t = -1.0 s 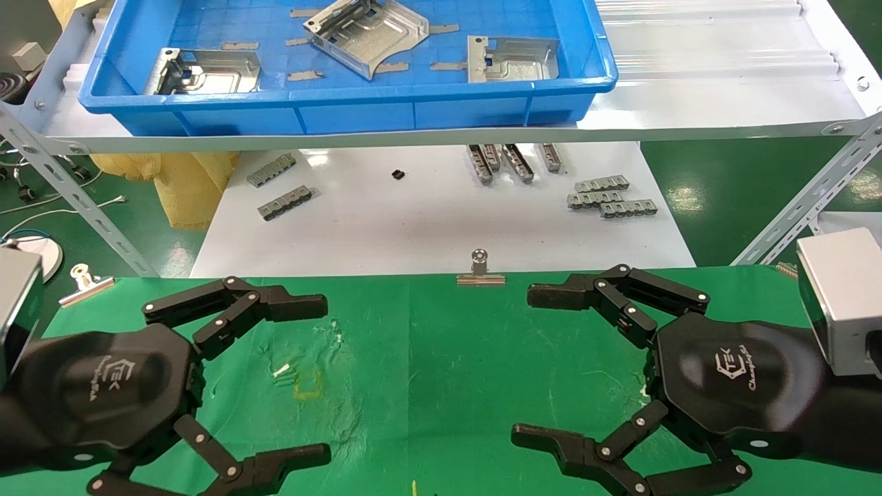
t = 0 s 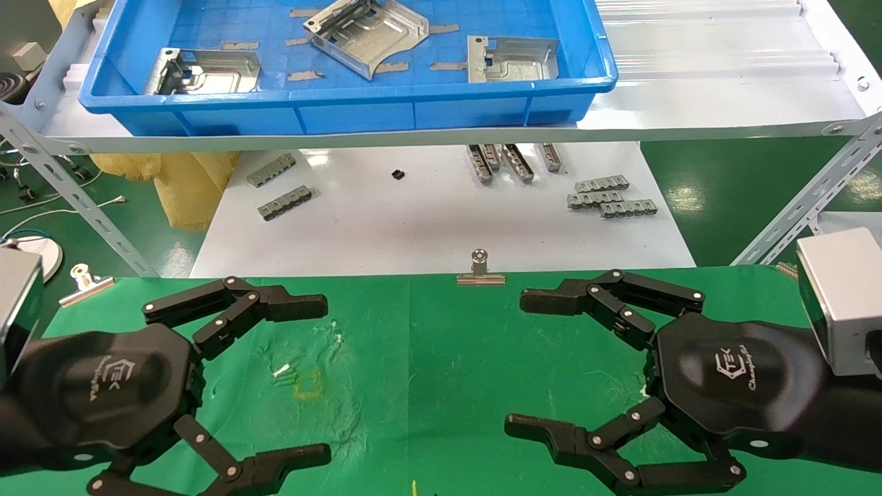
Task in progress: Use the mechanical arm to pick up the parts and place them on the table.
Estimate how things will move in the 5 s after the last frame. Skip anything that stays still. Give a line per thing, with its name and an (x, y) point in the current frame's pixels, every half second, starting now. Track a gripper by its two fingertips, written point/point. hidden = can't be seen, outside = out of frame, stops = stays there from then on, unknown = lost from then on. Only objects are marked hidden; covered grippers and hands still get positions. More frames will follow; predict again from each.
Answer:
stamped silver metal bracket: (367, 33) (367, 33) (367, 33) (367, 33) (367, 33) (367, 33) (367, 33) (367, 33) (369, 22) (380, 11) (407, 66)
left gripper: (327, 304)/(329, 453) (327, 304)/(329, 453) (330, 301)/(333, 451) (343, 244)/(354, 381) (367, 33)/(397, 100) (374, 0)/(367, 20) (370, 2)/(363, 18) (365, 4)/(359, 15) (362, 6)/(357, 14) outside (436, 14)/(433, 23)
right gripper: (520, 300)/(506, 424) (506, 320)/(495, 394) (497, 339)/(493, 369) (496, 349)/(496, 360) (496, 349)/(496, 360) (498, 345)/(497, 364) (506, 329)/(499, 386) (513, 312)/(502, 407) (521, 299)/(506, 425) (528, 295)/(513, 434) (528, 295)/(513, 434)

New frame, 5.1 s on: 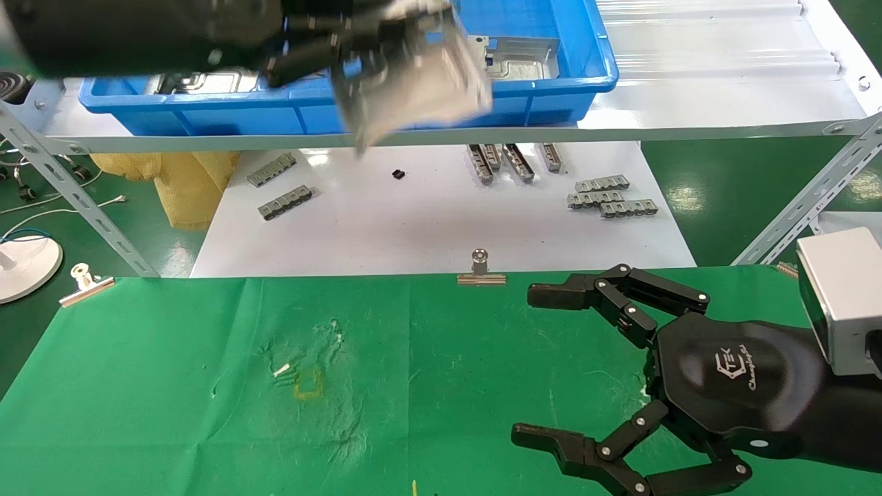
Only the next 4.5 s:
stamped silver metal bracket: (412, 77) (367, 249) (322, 365) (303, 379) (303, 371) stops
left gripper: (436, 14)/(433, 23) (393, 202)/(391, 210) (346, 331)/(345, 336) (324, 341)/(323, 351) (324, 312)/(326, 343) (329, 285)/(339, 342) (327, 274)/(339, 349) (326, 276)/(338, 366) (326, 278)/(336, 383) (325, 280)/(335, 401)

